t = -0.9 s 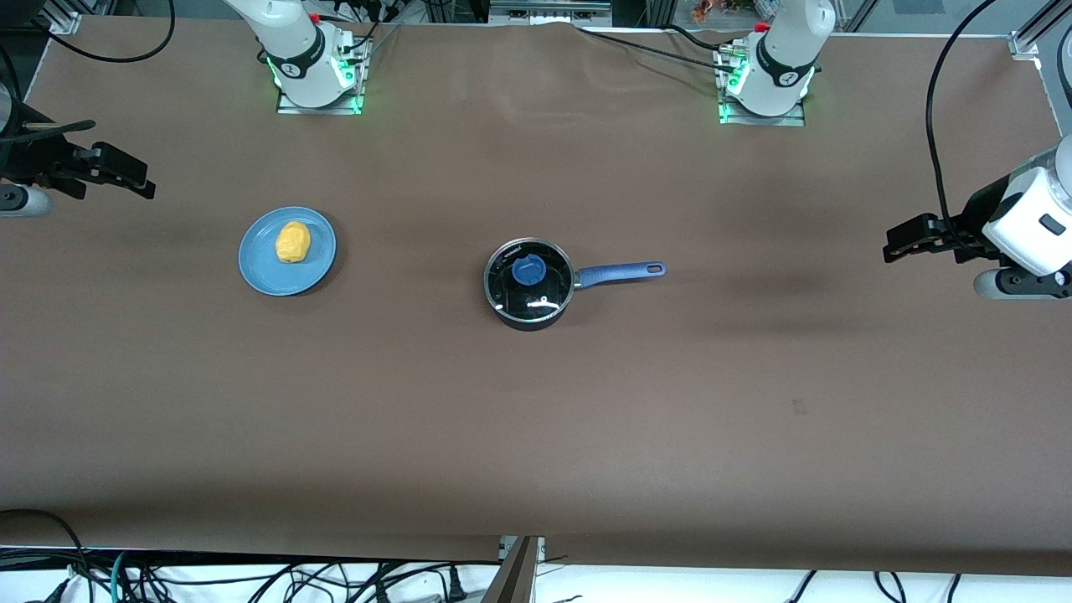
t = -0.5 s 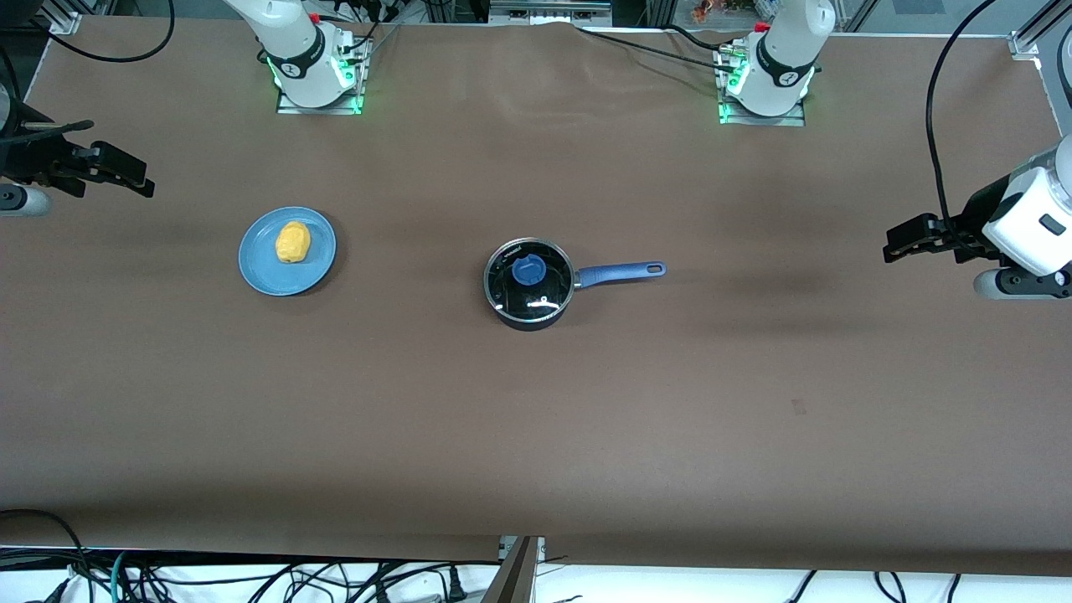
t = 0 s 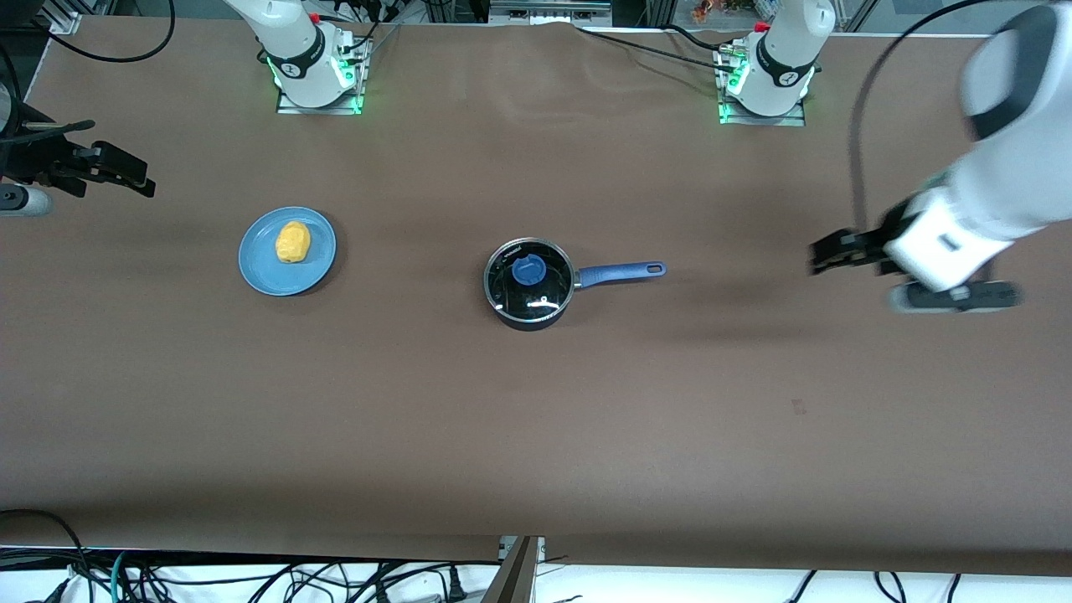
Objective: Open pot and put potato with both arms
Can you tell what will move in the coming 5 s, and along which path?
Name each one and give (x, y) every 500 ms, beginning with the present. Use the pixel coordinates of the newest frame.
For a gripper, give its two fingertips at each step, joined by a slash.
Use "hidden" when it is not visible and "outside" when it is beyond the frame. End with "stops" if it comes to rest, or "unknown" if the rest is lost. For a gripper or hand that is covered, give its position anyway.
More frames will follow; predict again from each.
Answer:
glass lid with blue knob: (529, 280) (529, 280) (529, 280) (529, 280) (529, 280) (526, 280) (539, 285) (657, 343) (779, 361) (829, 367) (824, 365)
robot's left gripper: (809, 269)/(871, 269) (599, 300)/(650, 289) (510, 285)/(556, 269) (499, 277)/(544, 263) (501, 277)/(544, 264) (509, 276)/(540, 267) (514, 275)/(546, 267) (654, 338)/(691, 337) (794, 366)/(829, 373) (836, 363)/(868, 370) (816, 358)/(847, 364)
robot's right gripper: (87, 191)/(150, 191) (88, 191)/(151, 191) (89, 190)/(152, 190) (92, 189)/(155, 189) (95, 189)/(157, 189) (97, 190)/(158, 189) (151, 189)/(210, 184) (216, 228)/(265, 225) (252, 239)/(296, 236) (276, 249)/(306, 247) (268, 249)/(296, 246)

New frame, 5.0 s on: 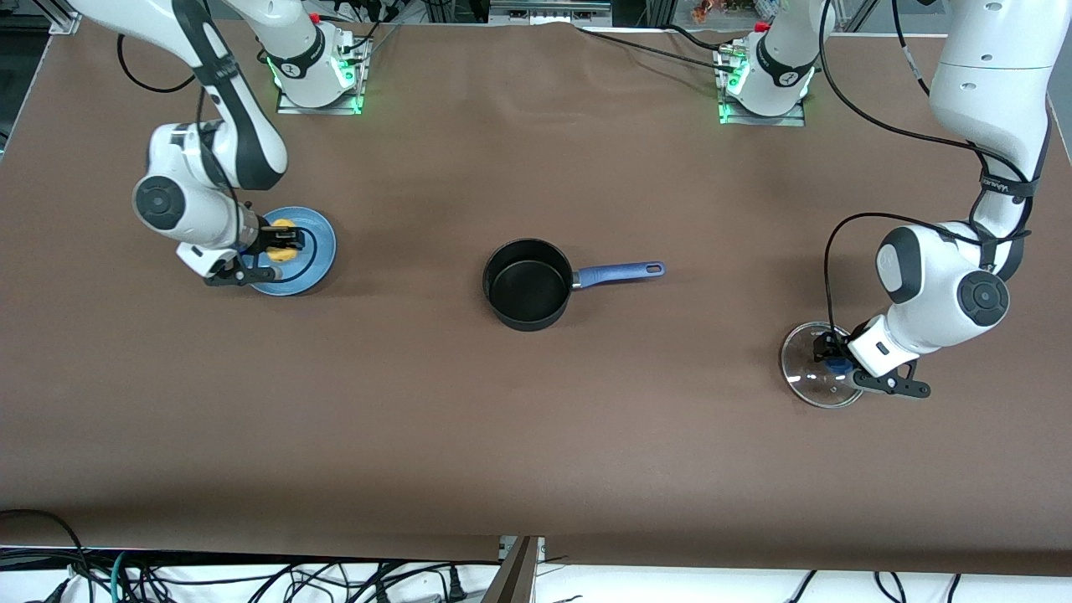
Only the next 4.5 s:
yellow potato: (283, 241) (312, 233) (447, 252) (531, 273) (532, 282) stops
robot's left gripper: (816, 358)/(847, 364) (834, 342)/(883, 350) (875, 287)/(934, 290) (891, 260)/(954, 259) (897, 265)/(959, 263) (886, 270)/(948, 269) stops
robot's right gripper: (268, 249)/(296, 246) (298, 242)/(330, 244) (430, 255)/(458, 267) (517, 274)/(543, 286) (519, 283)/(545, 293) (512, 282)/(551, 297) (449, 264)/(496, 283) (279, 264)/(337, 274) (158, 243)/(218, 243) (114, 216)/(176, 215)

